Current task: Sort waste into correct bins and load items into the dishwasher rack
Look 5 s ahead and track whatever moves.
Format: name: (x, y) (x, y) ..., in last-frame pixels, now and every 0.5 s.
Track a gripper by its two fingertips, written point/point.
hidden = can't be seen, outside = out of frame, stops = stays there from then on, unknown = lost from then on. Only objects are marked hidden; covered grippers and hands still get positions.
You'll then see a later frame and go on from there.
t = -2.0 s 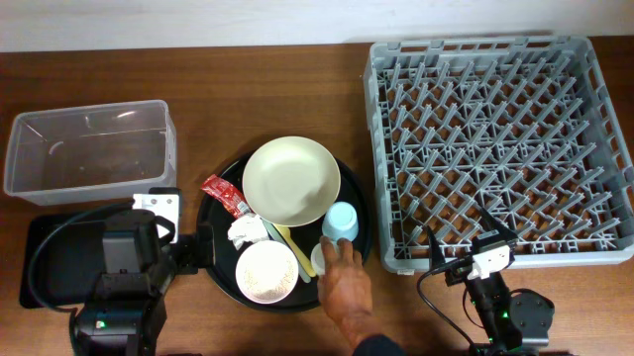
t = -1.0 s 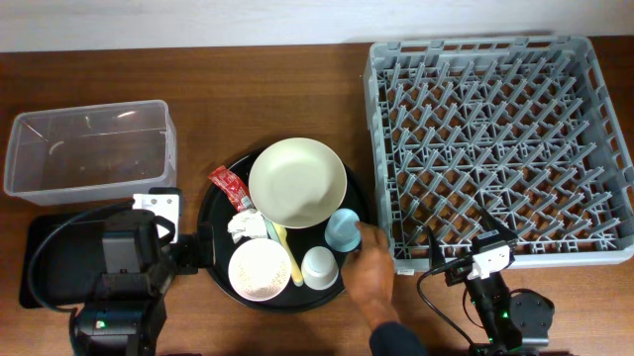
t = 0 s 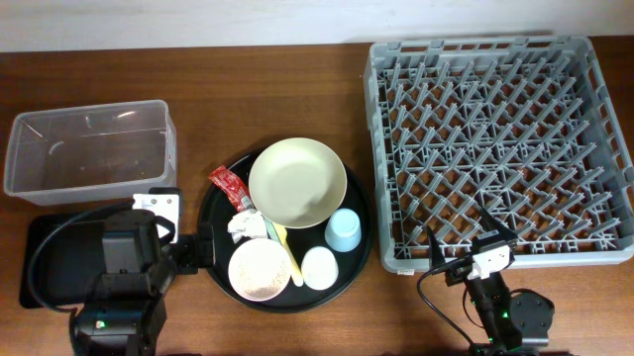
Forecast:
robot's right gripper: (430, 227)/(480, 210) (430, 227)/(480, 210) (430, 227)/(480, 210) (430, 227)/(480, 210) (430, 227)/(480, 210) (430, 227)/(480, 210) (426, 226)/(477, 205) (438, 197)/(490, 180) (351, 193)/(391, 178) (326, 221)/(367, 201) (331, 239)/(364, 217)

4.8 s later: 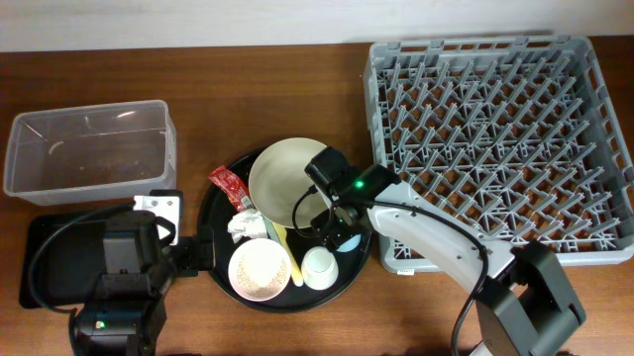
light blue cup: (343, 230) (343, 233) (344, 235) (384, 197) (434, 148) (543, 172) (613, 190) (590, 207) (584, 210) stops
robot's right gripper: (328, 235)/(361, 214) (327, 240)/(359, 214) (334, 239)/(354, 221) (328, 204)/(351, 185) (424, 138)/(455, 132) (570, 150)/(600, 164) (619, 171)/outside (591, 189)/(616, 210) (564, 148)/(604, 178) (347, 192)/(381, 172) (308, 267)/(333, 230)

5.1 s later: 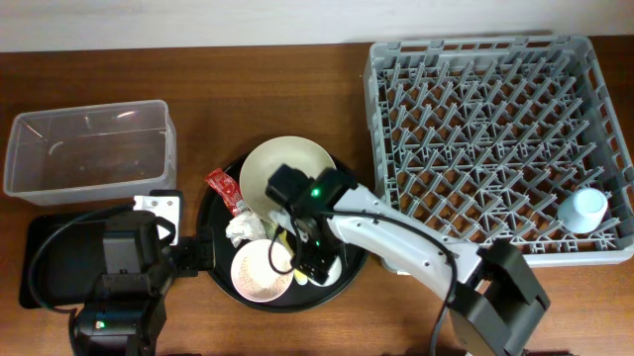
white cup: (323, 264) (321, 268) (320, 269) (329, 266) (329, 214) (468, 183) (545, 181) (530, 209) stops
robot's right gripper: (314, 275)/(338, 238) (310, 280)/(327, 249) (310, 276)/(326, 248) (323, 271)/(337, 248) (319, 207)/(341, 188) (486, 127)/(517, 131) (539, 163)/(568, 174) (522, 191)/(550, 202) (507, 166)/(550, 183) (358, 158)/(391, 151) (325, 190)/(351, 188)

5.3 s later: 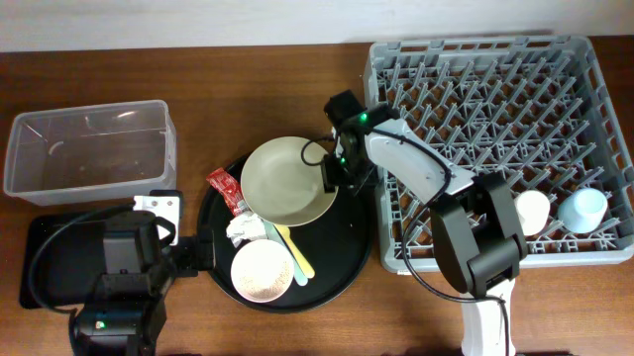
large cream plate: (290, 181) (299, 183) (336, 143) (475, 71) (576, 39) (605, 61) (612, 78) (598, 74) (577, 68) (566, 65) (564, 63)
robot's right gripper: (326, 191)/(349, 190) (341, 194)/(345, 194) (368, 144)/(369, 144) (517, 68)/(517, 68) (621, 14)/(621, 14) outside outside (621, 59)/(621, 59) (585, 57)/(593, 54) (541, 52)/(563, 42) (467, 80)/(504, 71)

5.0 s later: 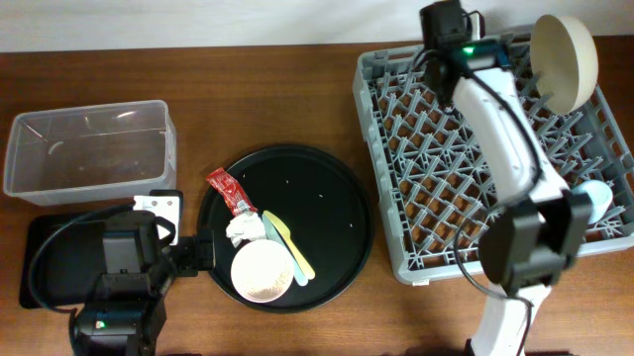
robot's left gripper: (147, 232)/(204, 229) (147, 232)/(204, 229) (147, 232)/(204, 229) (147, 232)/(204, 229) (147, 232)/(204, 229) (194, 199)/(244, 211) (194, 260)/(241, 250) (218, 283)/(257, 278) (217, 272)/(247, 270) (227, 267)/(242, 266) (239, 269)/(239, 269)
robot's right gripper: (467, 80)/(504, 71) (355, 153)/(386, 147) (309, 200)/(332, 191) (277, 225)/(299, 216) (307, 191)/(338, 177) (426, 85)/(488, 74) (410, 87)/(466, 78) (406, 73)/(463, 63) (485, 85)/(565, 71) (457, 74)/(530, 63) (469, 77)/(545, 66)

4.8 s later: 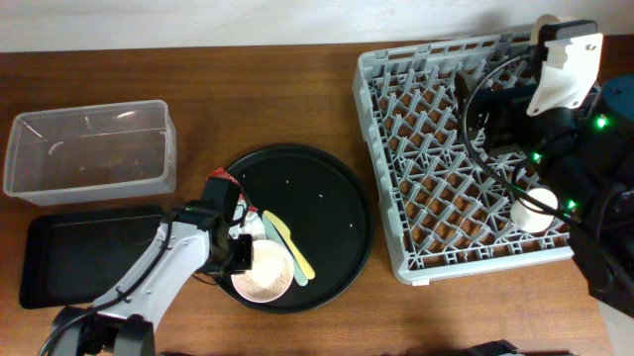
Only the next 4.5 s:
small pinkish-white bowl: (263, 270) (265, 261) (218, 246) (172, 230) (115, 254) (95, 255) (75, 255) (67, 248) (68, 236) (72, 227)
rice grains: (263, 274) (266, 263) (218, 250) (171, 237) (114, 260) (112, 258) (110, 256) (113, 252) (119, 247) (119, 247)
robot's left gripper: (233, 267)/(239, 267) (236, 266)/(236, 266) (204, 237)/(204, 237) (136, 242)/(136, 242) (76, 271)/(76, 271) (59, 279)/(59, 279) (40, 271)/(40, 271) (39, 251)/(39, 251) (44, 232)/(44, 232) (51, 213)/(51, 213)
robot's right gripper: (459, 76)/(532, 64) (473, 77)/(550, 66) (496, 69)/(578, 66) (528, 60)/(615, 68) (561, 49)/outside (576, 42)/outside (584, 43)/outside (593, 44)/outside (595, 41)/outside (598, 40)/outside

